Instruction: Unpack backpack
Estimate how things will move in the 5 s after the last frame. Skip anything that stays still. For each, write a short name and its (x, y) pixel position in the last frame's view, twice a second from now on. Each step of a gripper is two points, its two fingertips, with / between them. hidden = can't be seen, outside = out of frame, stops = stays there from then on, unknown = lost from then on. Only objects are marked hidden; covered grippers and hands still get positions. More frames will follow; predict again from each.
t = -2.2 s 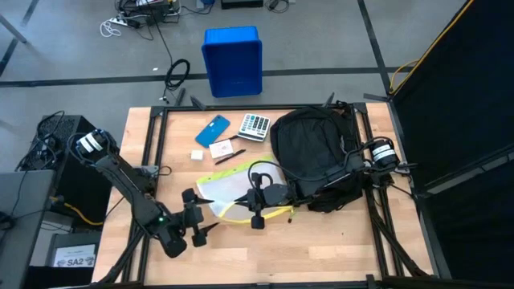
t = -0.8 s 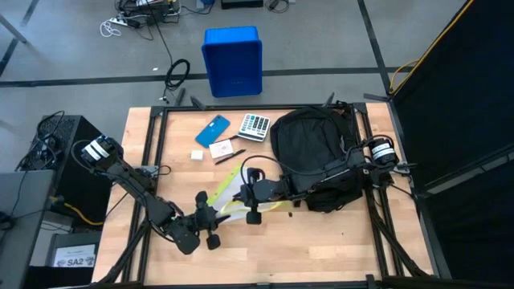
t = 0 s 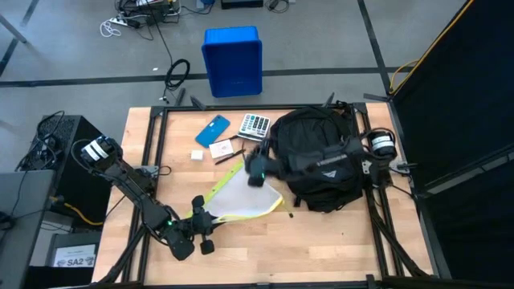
white calculator: (254, 127) (254, 127) (254, 127) (255, 123) (255, 126) (255, 126) (255, 126) (255, 126) (255, 126) (255, 128) (259, 184)
robot's right gripper: (248, 158)/(250, 152) (249, 148)/(251, 139) (254, 142)/(257, 134) (255, 142)/(257, 137) (257, 150)/(257, 149) (252, 152)/(252, 150) (255, 140)/(259, 130) (255, 139)/(257, 133) (257, 142)/(259, 134) (257, 142)/(257, 142) (269, 190)/(269, 190)

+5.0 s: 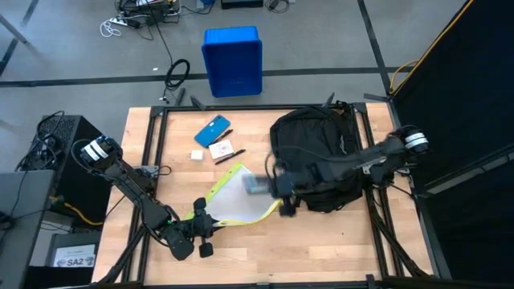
mesh pouch with yellow trim: (238, 199) (237, 200) (236, 200) (231, 197) (234, 199) (238, 206) (242, 212) stops
white calculator: (259, 184) (274, 235) (265, 226) (259, 231) (253, 228) (248, 226) (248, 225) (252, 228) stops
robot's left gripper: (226, 225)/(226, 225) (227, 226)/(227, 226) (227, 225)/(227, 225) (228, 225)/(228, 225) (232, 228)/(232, 228) stops
robot's right gripper: (269, 190)/(269, 190) (288, 238)/(288, 238) (280, 230)/(280, 230) (275, 232)/(275, 232) (269, 228)/(269, 228) (265, 227)/(265, 227) (266, 230)/(266, 230) (273, 235)/(273, 235) (275, 235)/(275, 235) (271, 232)/(271, 232) (270, 229)/(270, 229)

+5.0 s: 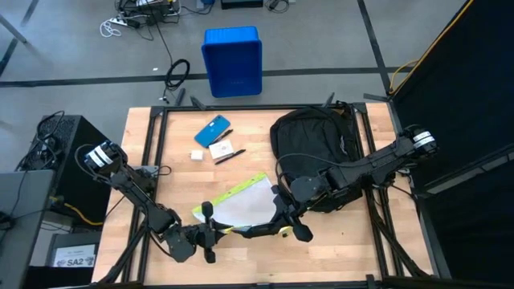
white calculator: (252, 230) (252, 229) (254, 230) (255, 231) (256, 233) (259, 234) (261, 233) (262, 234) (263, 230) (265, 225) (266, 222)
robot's left gripper: (234, 228)/(234, 228) (237, 222)/(237, 222) (238, 226)/(238, 226) (240, 230)/(240, 230) (243, 231)/(243, 231) (242, 230)/(242, 230) (242, 229)/(242, 229) (243, 230)/(243, 230) (243, 228)/(243, 228) (243, 223)/(243, 223) (249, 217)/(249, 217)
robot's right gripper: (270, 229)/(270, 229) (270, 229)/(270, 229) (272, 228)/(272, 228) (271, 227)/(271, 227) (272, 229)/(272, 229) (275, 230)/(275, 230) (279, 231)/(279, 231) (277, 236)/(277, 236) (278, 235)/(278, 235) (285, 230)/(285, 229) (285, 227)/(285, 227)

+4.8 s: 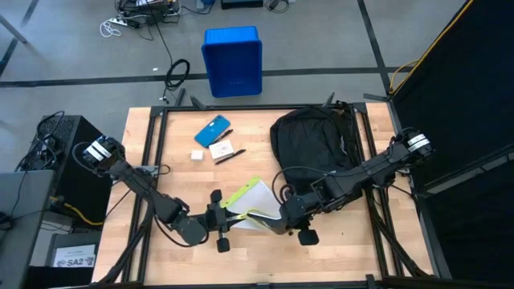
mesh pouch with yellow trim: (250, 210) (250, 210) (250, 211) (251, 211) (252, 200) (243, 191) (243, 188) (248, 198) (252, 203) stops
white calculator: (266, 222) (267, 222) (267, 221) (268, 221) (262, 205) (255, 193) (263, 185) (267, 193) (261, 194) stops
robot's left gripper: (246, 217)/(246, 217) (251, 217)/(251, 217) (251, 214)/(251, 214) (255, 214)/(255, 214) (256, 211)/(256, 211) (258, 208)/(258, 208) (258, 213)/(258, 213) (258, 228)/(258, 228) (264, 232)/(264, 232) stops
robot's right gripper: (287, 228)/(287, 228) (284, 226)/(284, 226) (292, 235)/(292, 235) (283, 228)/(283, 228) (281, 217)/(281, 217) (275, 203)/(275, 203) (281, 192)/(281, 192) (290, 208)/(290, 208) (277, 212)/(277, 212) (274, 209)/(274, 203) (274, 213)/(274, 208)

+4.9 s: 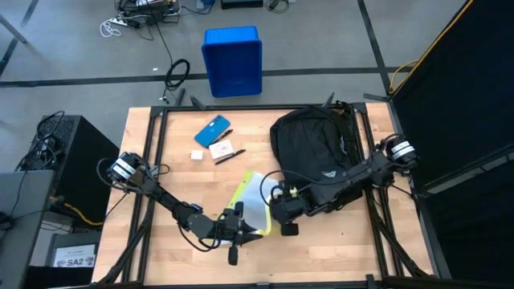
white calculator: (258, 196) (259, 197) (261, 199) (263, 200) (263, 202) (262, 203) (260, 202) (273, 203) (266, 207) stops
robot's left gripper: (264, 235)/(264, 235) (264, 237)/(264, 237) (264, 238)/(264, 238) (264, 238)/(264, 238) (264, 239)/(264, 239) (264, 239)/(264, 239) (264, 239)/(264, 239) (255, 227)/(255, 227) (247, 214)/(247, 214) stops
robot's right gripper: (275, 211)/(275, 207) (276, 220)/(275, 210) (289, 220)/(286, 208) (303, 222)/(301, 213) (303, 222)/(300, 214) (299, 213)/(296, 207) (294, 201)/(294, 201) (294, 205)/(294, 205) (290, 205)/(290, 205) (302, 209)/(302, 209) (301, 232)/(301, 232)

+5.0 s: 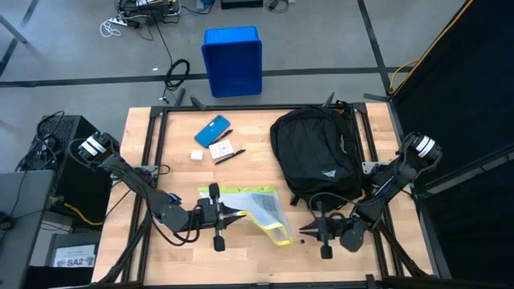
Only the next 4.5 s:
mesh pouch with yellow trim: (251, 210) (251, 210) (251, 210) (256, 214) (259, 218) (259, 213) (257, 210) (256, 210) (255, 212) (255, 214)
white calculator: (266, 207) (266, 207) (266, 207) (266, 215) (270, 223) (272, 222) (271, 217) (270, 212) stops
robot's left gripper: (248, 213)/(248, 213) (248, 213)/(248, 213) (248, 213)/(248, 213) (247, 212)/(247, 212) (246, 205)/(246, 205) (240, 203)/(240, 203) (233, 202)/(233, 202) (232, 206)/(232, 206) (232, 207)/(232, 207) (229, 209)/(229, 209)
robot's right gripper: (300, 232)/(300, 231) (294, 240)/(292, 232) (287, 236)/(286, 221) (284, 232)/(284, 231) (289, 228)/(289, 228) (292, 219)/(292, 219) (290, 219)/(290, 219) (288, 219)/(288, 217) (290, 226)/(290, 219) (290, 220)/(290, 208)

